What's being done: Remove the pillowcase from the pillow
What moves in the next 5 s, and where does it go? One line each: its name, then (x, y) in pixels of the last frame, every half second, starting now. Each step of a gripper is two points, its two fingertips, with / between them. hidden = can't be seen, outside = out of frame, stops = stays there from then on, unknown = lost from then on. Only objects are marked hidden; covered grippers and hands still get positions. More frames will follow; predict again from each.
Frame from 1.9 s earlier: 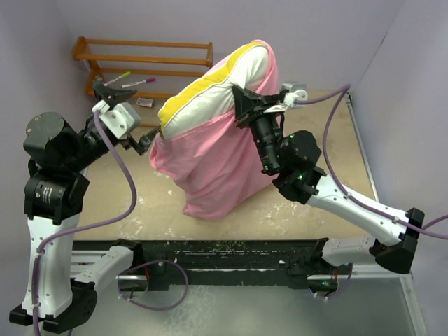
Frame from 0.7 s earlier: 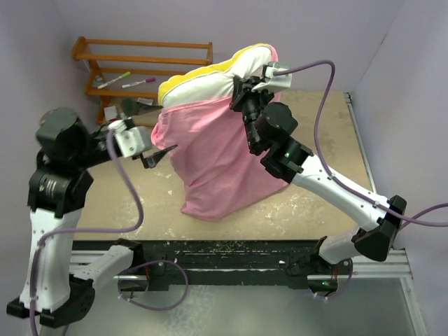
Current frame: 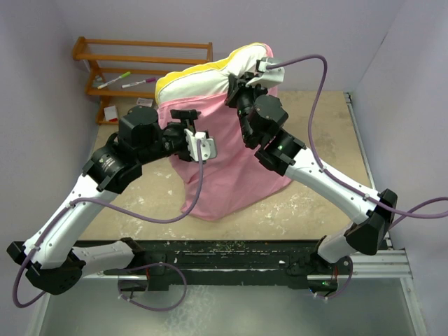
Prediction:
white pillow with yellow edge: (219, 122) (220, 122) (233, 123) (237, 124) (227, 125) (221, 128) (218, 129) (210, 131) stops
pink pillowcase: (223, 150) (226, 150) (237, 153) (240, 154) (230, 152) (225, 155) (222, 156) (218, 157) stops
robot's left gripper: (202, 114)/(207, 140) (205, 121)/(205, 123) (208, 165)/(208, 165) (215, 92)/(224, 134) (216, 74)/(230, 111) (205, 72)/(222, 105) (210, 92)/(211, 93) (194, 92)/(195, 93) stops
robot's right gripper: (232, 74)/(233, 74) (236, 74)/(236, 74) (251, 74)/(251, 74) (255, 75)/(255, 75) (240, 77)/(240, 77) (233, 81)/(233, 81) (230, 90)/(232, 89) (281, 61)/(292, 69) (261, 90)/(264, 92) (270, 93)/(274, 95) (271, 96)/(279, 97)

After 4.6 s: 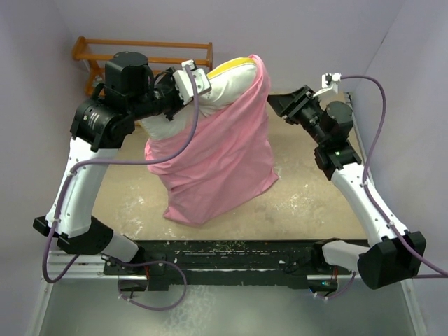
white pillow with yellow edge: (209, 133) (209, 133) (210, 133) (211, 133) (213, 115) (215, 115) (215, 135) (214, 150) (213, 151) (216, 148) (219, 140)
pink pillowcase: (215, 155) (215, 156) (215, 157) (215, 158) (217, 157) (215, 161) (214, 178) (213, 189) (213, 189) (214, 187) (216, 183)
robot's left gripper: (194, 93)/(195, 94) (195, 93)/(196, 95) (198, 94)/(198, 96) (198, 92)/(198, 94) (193, 65)/(194, 67) (196, 66)/(197, 68) (204, 99)/(204, 101) (204, 109)/(204, 111) (201, 95)/(209, 130) (180, 98)/(193, 132) (155, 89)/(178, 117)
robot's right gripper: (268, 96)/(274, 99) (270, 96)/(278, 98) (266, 99)/(267, 99) (283, 109)/(283, 109) (282, 141)/(282, 141) (282, 121)/(292, 124) (267, 102)/(287, 76) (233, 127)/(243, 97) (232, 113)/(232, 112) (252, 113)/(253, 112) (262, 113)/(263, 112)

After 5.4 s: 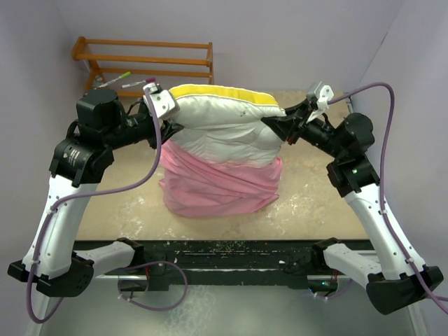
white pillow with yellow edge: (222, 142) (218, 117) (212, 120) (227, 144) (225, 143) (226, 136) (227, 135) (227, 137) (233, 134) (239, 129) (239, 132)
pink pillowcase: (218, 183) (205, 163) (178, 153) (173, 161) (171, 164) (176, 158) (178, 153) (178, 154) (185, 154) (195, 154) (195, 157)
robot's left gripper: (180, 119)/(184, 126) (177, 76)/(177, 76) (185, 88)/(185, 88) (213, 111)/(213, 111) (205, 115)/(205, 115) (173, 96)/(185, 128) (146, 113)/(157, 131) (160, 132)/(161, 133) (148, 138)/(156, 152) (136, 139)/(147, 162) (136, 138)/(147, 160)
robot's right gripper: (263, 117)/(265, 113) (260, 106)/(276, 89) (259, 107)/(280, 83) (225, 124)/(242, 95) (230, 129)/(247, 102) (242, 110)/(243, 109) (243, 108)/(244, 107) (245, 112)/(246, 110) (254, 107)/(255, 106) (262, 102)/(263, 101) (254, 108)/(255, 107)

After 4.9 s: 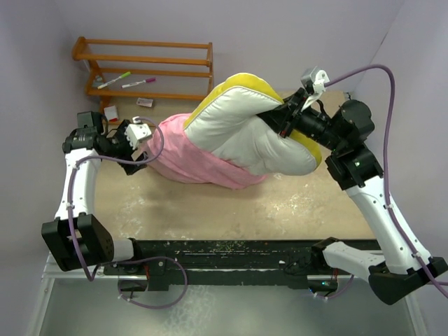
white pillow with yellow edge: (239, 132) (237, 130) (238, 127) (252, 106) (288, 84) (306, 100) (309, 111) (292, 124) (269, 142) (268, 140) (267, 137)
pink pillowcase: (195, 156) (195, 160) (199, 160) (177, 154) (160, 156) (164, 160) stops
robot's left gripper: (136, 144)/(147, 165) (145, 152)/(152, 170) (152, 163)/(153, 166) (131, 156)/(131, 156) (91, 153)/(91, 153) (147, 122)/(153, 129) (142, 107)/(159, 127) (129, 119)/(150, 133) (138, 143)/(158, 151) (138, 141)/(158, 150) (135, 137)/(156, 146)
robot's right gripper: (256, 107)/(258, 106) (252, 105)/(252, 104) (256, 97)/(256, 96) (284, 63)/(285, 62) (339, 45)/(342, 44) (354, 56)/(357, 56) (338, 80)/(340, 79) (238, 154)/(245, 150) (246, 141)/(267, 138) (229, 153)/(251, 145) (228, 142)/(250, 131)

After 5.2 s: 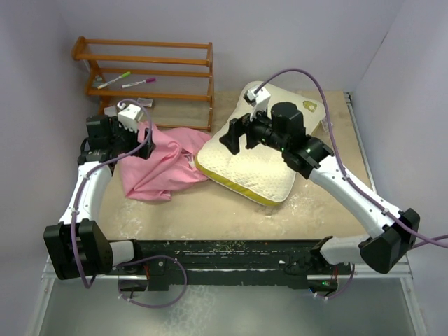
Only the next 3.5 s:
robot's left gripper: (134, 137)/(155, 146) (136, 149)/(158, 156) (139, 164)/(160, 172) (135, 167)/(158, 174) (135, 179)/(158, 185) stops
robot's right gripper: (221, 138)/(242, 125) (264, 130)/(289, 130) (310, 162)/(337, 169) (327, 171)/(352, 183) (319, 174)/(345, 185) (311, 175)/(337, 182) (308, 173)/(334, 179) (307, 174)/(334, 179)

